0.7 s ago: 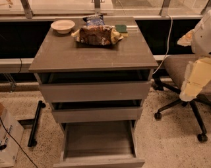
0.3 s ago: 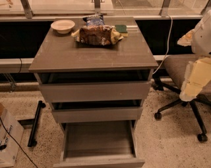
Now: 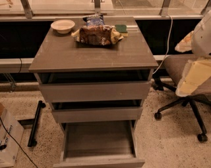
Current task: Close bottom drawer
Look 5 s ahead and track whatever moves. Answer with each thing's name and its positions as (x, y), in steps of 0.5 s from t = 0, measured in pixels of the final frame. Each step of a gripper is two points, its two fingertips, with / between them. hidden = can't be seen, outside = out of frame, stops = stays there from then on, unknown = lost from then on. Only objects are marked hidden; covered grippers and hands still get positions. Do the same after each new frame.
robot gripper: (176, 49)/(178, 94) (168, 73)/(168, 90) (164, 86)/(163, 91) (159, 94)/(159, 97) (151, 105)/(150, 108) (145, 117)/(145, 120) (142, 125)/(141, 128) (138, 129)/(138, 132) (136, 139)/(136, 142) (134, 149)/(134, 152) (133, 153)/(133, 155)

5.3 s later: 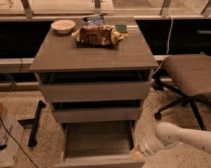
gray wooden drawer: (99, 145) (99, 145) (99, 145) (99, 145) (99, 144) (99, 142) (99, 139) (99, 135) (99, 132) (99, 128) (99, 125)
robot gripper: (130, 153)/(131, 155) (127, 158)/(128, 161) (126, 162)/(127, 164) (125, 164)/(126, 166) (123, 164)/(124, 166) (122, 162)/(123, 164) (120, 158)/(121, 160) (119, 153)/(120, 155) (118, 147)/(119, 150) (118, 145)/(119, 148) (118, 141)/(119, 144)

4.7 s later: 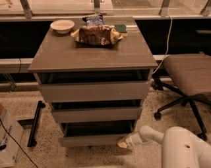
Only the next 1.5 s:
gray wooden drawer: (99, 128) (99, 124) stops
robot gripper: (118, 143)/(119, 145) (118, 141)/(119, 143) (118, 136)/(119, 138) (119, 132)/(120, 134)

